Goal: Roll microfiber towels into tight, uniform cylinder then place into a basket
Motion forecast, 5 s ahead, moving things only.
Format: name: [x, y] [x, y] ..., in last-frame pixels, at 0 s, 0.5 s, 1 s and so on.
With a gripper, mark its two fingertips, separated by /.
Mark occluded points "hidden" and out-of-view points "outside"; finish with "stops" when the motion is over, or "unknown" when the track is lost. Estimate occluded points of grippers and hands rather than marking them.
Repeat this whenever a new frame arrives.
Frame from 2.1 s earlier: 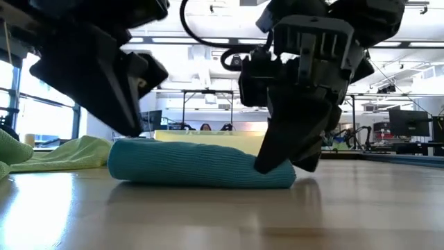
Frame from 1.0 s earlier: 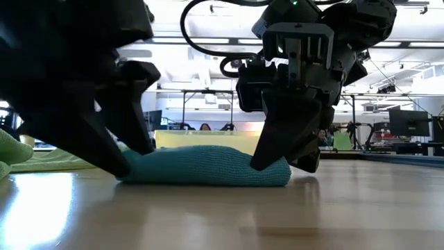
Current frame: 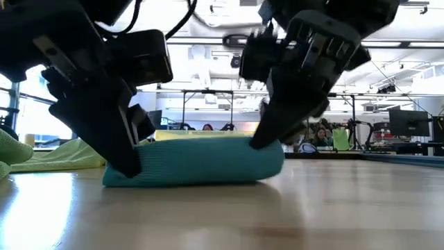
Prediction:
teal microfiber towel: [195, 162] [193, 160] [188, 160] [182, 162] [174, 158] [171, 157] [172, 167] [171, 162] [171, 162] [169, 165] [168, 167]
robot's left gripper: [125, 175]/[123, 174] [114, 184]/[113, 183] [117, 182]/[116, 181] [121, 175]/[117, 171] [92, 97]/[67, 81] [146, 108]/[130, 103] [113, 172]/[87, 175] [110, 185]/[85, 191] [113, 184]/[88, 190] [116, 175]/[92, 177] [111, 144]/[88, 142]
robot's right gripper: [253, 144]/[251, 150] [278, 118]/[267, 113] [266, 170]/[245, 150] [254, 180]/[249, 174] [250, 181]/[250, 181] [246, 176]/[246, 177] [240, 166]/[239, 171] [248, 88]/[234, 96] [233, 130]/[221, 119] [237, 177]/[226, 167] [238, 184]/[237, 183]

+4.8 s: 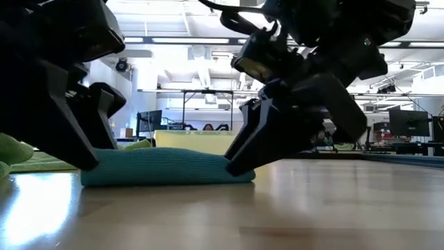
teal microfiber towel: [167, 167] [170, 167] [173, 166] [176, 166] [178, 165] [175, 168] [177, 168] [189, 163] [207, 134] [219, 115] [223, 123]
robot's left gripper: [111, 157]/[88, 158] [123, 105]/[102, 94] [161, 127]/[152, 128] [153, 169]/[144, 176] [153, 170]/[143, 177] [154, 169]/[145, 175] [159, 162]/[150, 167] [142, 142]/[128, 147] [121, 118]/[107, 119] [123, 124]/[113, 128] [120, 128]/[111, 134]
robot's right gripper: [236, 182]/[231, 177] [241, 187]/[240, 187] [237, 178]/[237, 178] [234, 150]/[231, 158] [208, 119]/[199, 115] [185, 181]/[179, 169] [189, 185]/[187, 179] [201, 189]/[200, 188] [216, 136]/[216, 136] [217, 92]/[217, 92] [225, 127]/[225, 127]

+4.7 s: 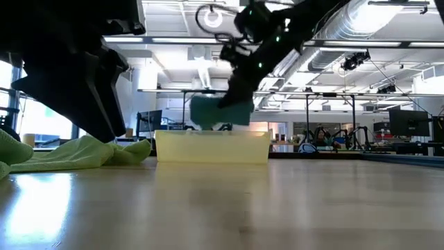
teal microfiber towel: [221, 112] [223, 131] [225, 150] stops
green microfiber towel: [78, 155] [78, 155] [78, 155] [78, 155] [78, 155] [78, 155] [95, 155] [132, 158] [156, 164] [161, 165] [168, 165]
darker green microfiber towel: [8, 151] [8, 151] [8, 151] [8, 151] [8, 151] [8, 151] [13, 154] [19, 154] stops
robot's left gripper: [123, 125]/[113, 129] [124, 129]/[116, 135] [126, 131]/[119, 137] [127, 118]/[121, 122] [98, 91]/[95, 92] [41, 145]/[39, 149] [69, 162]/[68, 163] [114, 166]/[113, 165] [128, 60]/[125, 56] [92, 141]/[90, 140] [108, 173]/[107, 173]
robot's right gripper: [221, 105]/[221, 105] [225, 137]/[225, 137] [226, 146]/[227, 143] [228, 136]/[231, 133] [232, 87]/[233, 91] [270, 53]/[264, 65] [329, 12]/[308, 31] [318, 1]/[305, 9] outside/[272, 0] [275, 114]/[264, 101] [310, 125]/[296, 105]

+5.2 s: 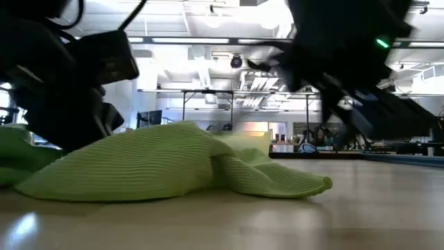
green microfiber towel: [172, 165] [209, 162] [222, 162] [225, 162] [226, 161] [226, 161] [231, 145] [232, 147] [229, 149] [229, 150] [208, 144]
robot's left gripper: [123, 170]/[122, 170] [167, 165]/[167, 165] [188, 138]/[188, 138] [167, 106]/[166, 105] [113, 68]/[109, 65] [147, 65]/[145, 63] [150, 79]/[141, 74] [114, 186]/[89, 200] [107, 152]/[82, 159] [82, 184]/[60, 191] [31, 151]/[30, 151]
robot's right gripper: [340, 147]/[327, 126] [297, 146]/[298, 145] [323, 165]/[299, 161] [354, 188]/[323, 176] [347, 188]/[335, 182] [338, 173]/[337, 173] [288, 62]/[288, 62] [309, 90]/[309, 90] [314, 94]/[314, 94] [318, 95]/[318, 95] [322, 89]/[322, 89]

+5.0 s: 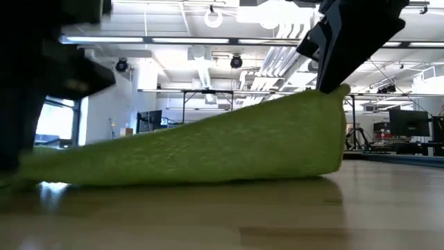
green microfiber towel: [208, 144] [214, 98] [209, 85] [218, 79] [224, 78] [217, 89] [207, 102] [213, 121] [219, 139] [220, 153] [224, 159]
robot's left gripper: [31, 151]/[30, 151] [116, 17]/[116, 17] outside outside outside [119, 7]/[119, 7] [37, 35]/[37, 35] [69, 40]/[69, 40] [102, 70]/[102, 70] [124, 98]/[124, 98] [136, 123]/[136, 123]
robot's right gripper: [322, 89]/[322, 89] [291, 30]/[291, 30] [275, 17]/[275, 17] [287, 26]/[287, 26] [283, 21]/[283, 21] [311, 29]/[311, 29] [358, 28]/[358, 28] [335, 75]/[335, 75] [359, 124]/[359, 124] [323, 138]/[323, 138] [312, 142]/[312, 142]

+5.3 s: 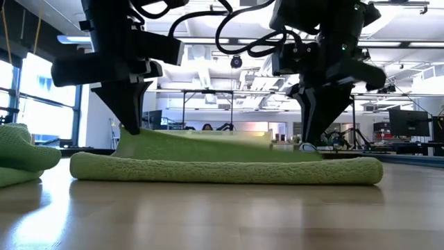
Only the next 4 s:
green microfiber towel: [224, 162] [224, 164] [225, 170] [222, 169] [223, 167] [221, 167] [219, 167] [202, 174] [197, 179]
robot's left gripper: [138, 125]/[138, 126] [142, 124]/[142, 124] [142, 123]/[137, 127] [130, 152]/[123, 153] [158, 138]/[153, 137] [156, 146]/[152, 149] [148, 159]/[143, 162] [174, 166]/[164, 165] [175, 133]/[162, 131]
robot's right gripper: [308, 142]/[304, 141] [315, 128]/[305, 130] [323, 147]/[312, 148] [315, 172]/[305, 162] [296, 146]/[293, 136] [282, 146]/[287, 144] [290, 172]/[292, 163] [285, 161]/[284, 148] [282, 121]/[278, 120]

